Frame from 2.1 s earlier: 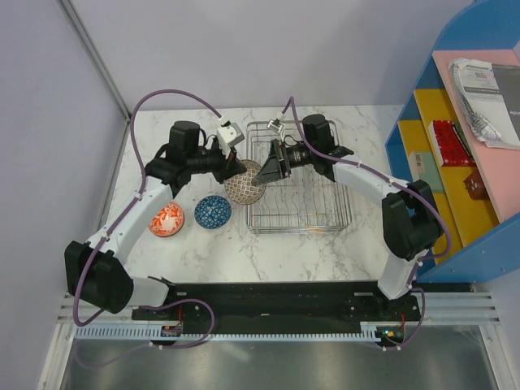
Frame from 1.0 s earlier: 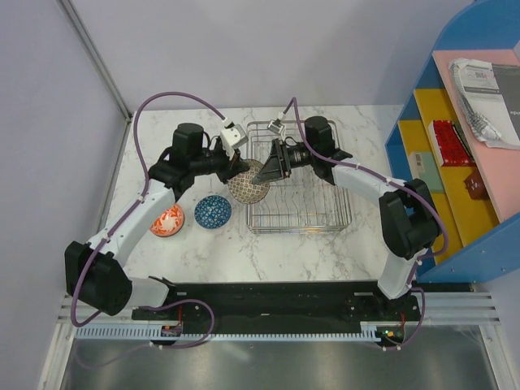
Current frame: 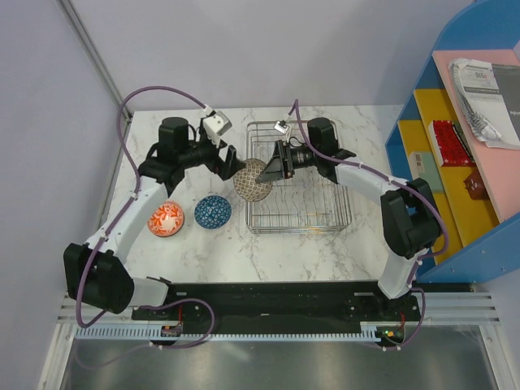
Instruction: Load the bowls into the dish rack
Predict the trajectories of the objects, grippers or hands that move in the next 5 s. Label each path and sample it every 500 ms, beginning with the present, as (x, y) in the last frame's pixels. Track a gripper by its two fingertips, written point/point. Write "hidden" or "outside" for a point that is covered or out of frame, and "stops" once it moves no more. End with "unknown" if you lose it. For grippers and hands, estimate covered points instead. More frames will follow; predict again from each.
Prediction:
brown patterned bowl: (253, 180) (270, 151) hidden hidden hidden (279, 148) (279, 148) hidden hidden (278, 155) (278, 155)
robot's left gripper: (228, 145)/(245, 164) (165, 153)/(189, 159) (151, 186)/(172, 189) (153, 194)/(174, 197) (152, 197)/(173, 199) (153, 198)/(173, 201) (153, 198)/(173, 200) (152, 197)/(172, 199) (151, 196)/(172, 199) (142, 196)/(165, 199) (142, 195)/(164, 200)
robot's right gripper: (257, 181)/(261, 180) (268, 148)/(283, 141) (280, 156)/(297, 143) (278, 155)/(291, 139) (276, 154)/(285, 137) (276, 155)/(282, 137) (276, 159)/(284, 139) (274, 163)/(284, 141) (271, 167)/(284, 145) (276, 148)/(295, 128) (283, 157)/(302, 137)

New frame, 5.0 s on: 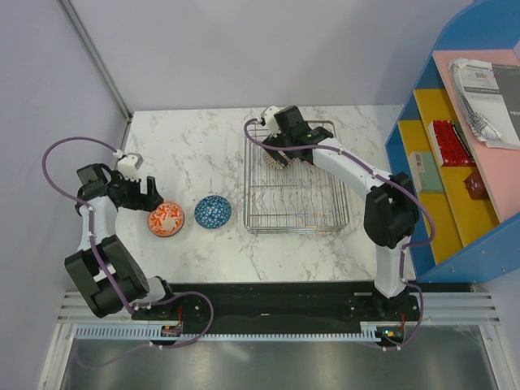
orange floral bowl: (166, 219) (166, 219) (166, 219) (166, 219) (166, 219) (166, 219) (166, 219) (166, 220) (167, 221) (171, 208) (172, 199)
robot's left gripper: (140, 195)/(163, 200) (163, 196)/(183, 206) (159, 194)/(181, 204) (160, 201)/(182, 211) (154, 189)/(177, 199) (137, 204)/(162, 211) (139, 219)/(160, 225) (147, 221)/(155, 223) (150, 218)/(152, 218) (155, 202)/(156, 202) (158, 197)/(158, 197)

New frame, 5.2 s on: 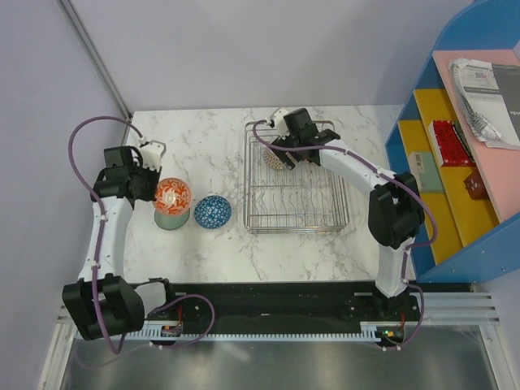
brown patterned bowl: (278, 155) (277, 152) (266, 150) (265, 150) (270, 148) stops
orange floral bowl: (172, 197) (176, 188) (177, 192) (180, 194) (187, 193) (203, 177) (223, 155) (246, 151) (252, 155) (255, 157) (257, 159)
robot's left gripper: (156, 190)/(156, 190) (160, 181)/(160, 181) (161, 185)/(161, 185) (163, 188)/(163, 188) (171, 187)/(171, 187) (192, 158)/(192, 158) (212, 140)/(212, 140) (237, 138)/(237, 138) (243, 140)/(243, 140) (247, 142)/(247, 142) (251, 146)/(251, 146)
robot's right gripper: (290, 160)/(309, 141) (288, 151)/(307, 134) (279, 151)/(297, 133) (286, 150)/(304, 134) (304, 145)/(324, 130) (283, 133)/(306, 120) (261, 156)/(270, 150) (259, 159)/(262, 159) (261, 158)/(267, 157) stops

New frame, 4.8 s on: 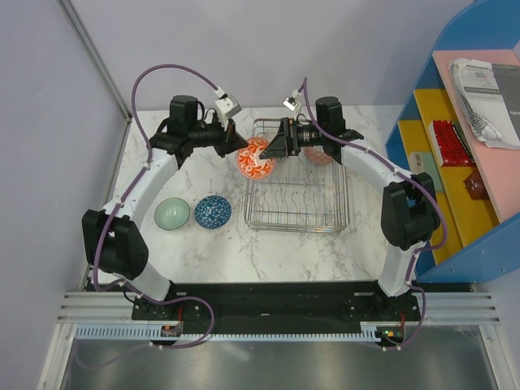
orange floral bowl: (256, 158) (259, 161) (259, 161) (259, 162) (260, 164) (265, 165) (290, 149) (310, 149) hidden hidden hidden
robot's left gripper: (248, 144)/(248, 144) (252, 146)/(252, 146) (252, 146)/(252, 146) (252, 147)/(252, 147) (248, 142)/(254, 150) (237, 134)/(253, 153) (183, 155)/(205, 167) (164, 179)/(188, 187) stops
robot's right gripper: (261, 156)/(267, 155) (260, 158)/(265, 159) (261, 160)/(264, 163) (261, 161)/(263, 164) (261, 163)/(264, 166) (265, 165)/(271, 168) (288, 147)/(304, 142) (295, 155)/(311, 141) (298, 161)/(310, 144) (292, 163)/(302, 145) (294, 165)/(302, 146)

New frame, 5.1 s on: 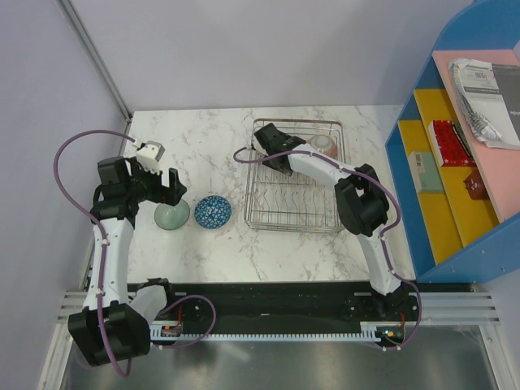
robot's left gripper: (161, 180)/(185, 188) (161, 180)/(185, 188) (161, 180)/(185, 188) (160, 181)/(185, 188) (159, 181)/(184, 188) (159, 181)/(184, 188) (160, 182)/(184, 189) (178, 190)/(198, 201) (160, 191)/(183, 199) (154, 211)/(176, 215) (162, 218)/(169, 219)
robot's right gripper: (294, 165)/(302, 146) (295, 165)/(303, 147) (295, 167)/(304, 144) (293, 172)/(302, 149) (288, 172)/(299, 149) (288, 176)/(299, 153) (285, 160)/(299, 137) (294, 141)/(317, 119) (300, 161)/(321, 139) stops

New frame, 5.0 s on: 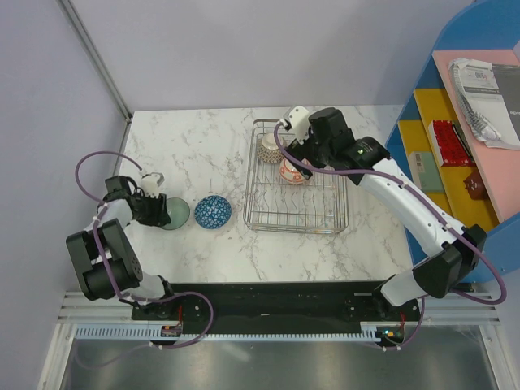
pale green bowl: (172, 214) (175, 199) (175, 171) (226, 170) (244, 180) (250, 184) (251, 185) (251, 185) (251, 185) hidden (262, 158)
robot's left gripper: (160, 218)/(170, 220) (166, 214)/(166, 214) (167, 165)/(168, 165) (221, 165)/(221, 165) (242, 175)/(242, 175) (249, 181)/(249, 181) (248, 179)/(248, 180) (244, 178)/(252, 190) (243, 167)/(256, 187) (187, 129)/(211, 146) (180, 179)/(201, 191)
robot's right gripper: (301, 164)/(323, 141) (307, 161)/(330, 140) (286, 181)/(301, 153) (259, 207)/(261, 176) (250, 210)/(247, 187) (250, 208)/(247, 192) (251, 205)/(250, 202) (254, 205)/(254, 205) (253, 204)/(253, 204) (255, 199)/(255, 199) (258, 170)/(258, 170)

